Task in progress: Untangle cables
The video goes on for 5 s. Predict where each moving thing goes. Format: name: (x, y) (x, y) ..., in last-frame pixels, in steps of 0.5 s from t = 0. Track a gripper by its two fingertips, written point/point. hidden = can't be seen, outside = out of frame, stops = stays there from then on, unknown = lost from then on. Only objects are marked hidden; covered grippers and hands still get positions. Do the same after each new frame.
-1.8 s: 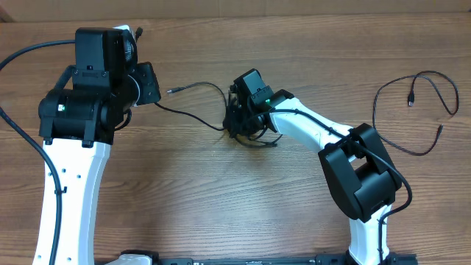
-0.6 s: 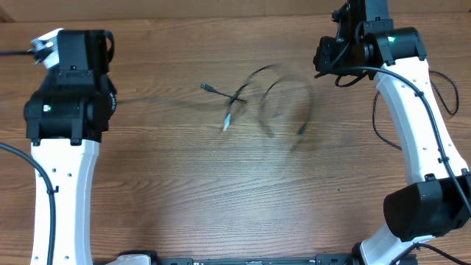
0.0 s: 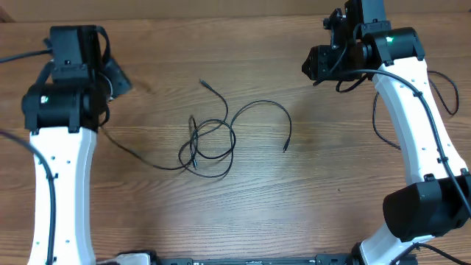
black cable with silver plug: (170, 147) (173, 146) (174, 147) (181, 128) (202, 72) (214, 56) (223, 52) (217, 52) (222, 53) (202, 54) (155, 83)
thin black USB cable: (235, 127) (235, 127) (235, 127) (234, 124) (241, 107) (249, 100) (254, 96) (246, 95) (231, 117) (230, 135) (230, 135)
robot's left gripper: (93, 89)/(118, 76) (140, 119)/(168, 110) (171, 134)/(193, 129) (195, 116)/(195, 116) (214, 13)/(214, 13) (204, 17)/(204, 17) outside outside outside outside (150, 37)/(150, 37)
robot's right gripper: (306, 70)/(324, 71) (306, 71)/(327, 72) (306, 72)/(327, 73) (306, 73)/(327, 74) (307, 73)/(331, 74) (307, 73)/(332, 74) (306, 74)/(332, 75) (305, 74)/(332, 75) (281, 80)/(304, 78) (291, 84)/(318, 80) (292, 99)/(322, 97)

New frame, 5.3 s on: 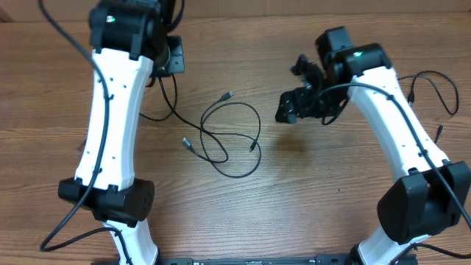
black cable with silver plug: (166, 120) (158, 117) (150, 108) stops
thin black USB cable: (230, 135) (230, 135) (230, 135) (230, 135) (230, 135) (230, 135) (230, 136) (230, 137) (245, 127) (283, 102) (325, 104)
robot's left gripper: (161, 68)/(161, 68) (129, 72)/(130, 72) (125, 79)/(154, 72) (152, 81)/(180, 74) stops
robot's right gripper: (279, 119)/(308, 114) (262, 131)/(293, 120) (246, 142)/(273, 128) (249, 153)/(274, 140) (235, 150)/(258, 135) (241, 153)/(258, 143) (247, 153)/(256, 149) (251, 156)/(256, 153) (257, 154)/(257, 154) (301, 86)/(301, 86) (456, 23)/(456, 23)

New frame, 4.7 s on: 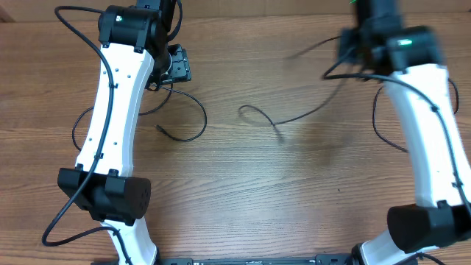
thin black USB cable: (305, 92) (342, 115) (347, 117) (347, 116) (362, 114) (379, 112) (394, 111) stops
robot's left gripper: (153, 83)/(181, 77) (153, 83)/(181, 77) (153, 82)/(181, 77) (153, 82)/(181, 77) (153, 82)/(181, 77) (153, 83)/(181, 77) (153, 83)/(181, 77) (133, 95)/(162, 89) (120, 119)/(151, 111) (93, 152)/(131, 129) (120, 108)/(151, 89)
robot's right gripper: (367, 43)/(367, 43) outside (369, 72)/(396, 82) (328, 111)/(351, 116) (330, 120)/(330, 120) (424, 57)/(424, 57) (448, 64)/(470, 82) (374, 61)/(402, 72) (286, 83)/(319, 77) (272, 85)/(306, 78) (273, 92)/(308, 86)

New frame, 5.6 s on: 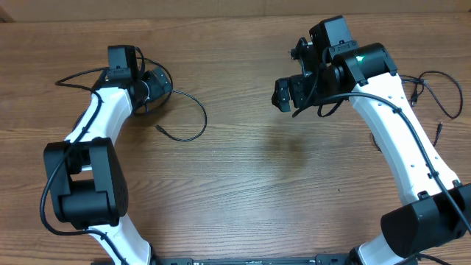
black cable with silver plug: (149, 107) (153, 109) (175, 114) (300, 81) (315, 99) (309, 94) (309, 94) (309, 94) (319, 83) (433, 97) (436, 111)
robot's left gripper: (139, 100)/(166, 83) (164, 80)/(164, 80) (236, 89)/(236, 89) (301, 73)/(301, 73) (235, 81)/(255, 86) (163, 101)/(186, 97) (158, 106)/(181, 101) stops
robot's right gripper: (276, 102)/(311, 96) (276, 104)/(311, 98) (310, 92)/(349, 98) (369, 81)/(401, 104) (333, 80)/(366, 92) (335, 74)/(371, 86) (347, 68)/(380, 82) (355, 85)/(358, 86) (398, 60)/(398, 60) outside outside

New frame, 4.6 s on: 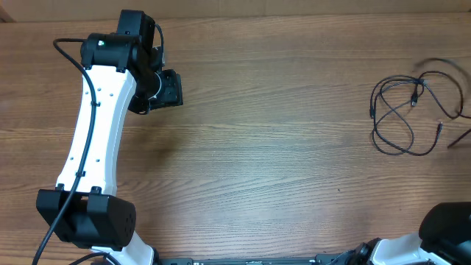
black cable with silver plug: (456, 99) (431, 114) (425, 121) stops
robot's left gripper: (157, 106)/(181, 101) (158, 106)/(181, 101) (147, 97)/(173, 93) (122, 133)/(159, 127) (112, 153)/(153, 144) (98, 179)/(144, 166) (99, 182)/(144, 169) stops
robot's right gripper: outside outside (410, 44)/(444, 63) (339, 76)/(378, 82) (334, 102)/(371, 110) (340, 120)/(378, 126) (341, 123)/(379, 128) (336, 128)/(372, 135) (348, 89)/(388, 91) (358, 109)/(405, 103) (355, 137)/(402, 130)

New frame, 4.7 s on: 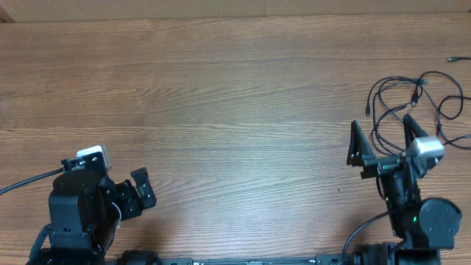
robot's left gripper: (99, 184)/(145, 171) (99, 184)/(145, 171) (99, 184)/(145, 170) (99, 184)/(145, 171) (99, 184)/(145, 171) (99, 182)/(144, 168) (101, 167)/(143, 156) (102, 154)/(143, 146) (105, 147)/(151, 144) (120, 156)/(160, 155) (120, 156)/(160, 155)
robot's right gripper: (356, 124)/(403, 117) (354, 143)/(402, 135) (339, 147)/(380, 141) (335, 151)/(374, 144) stops

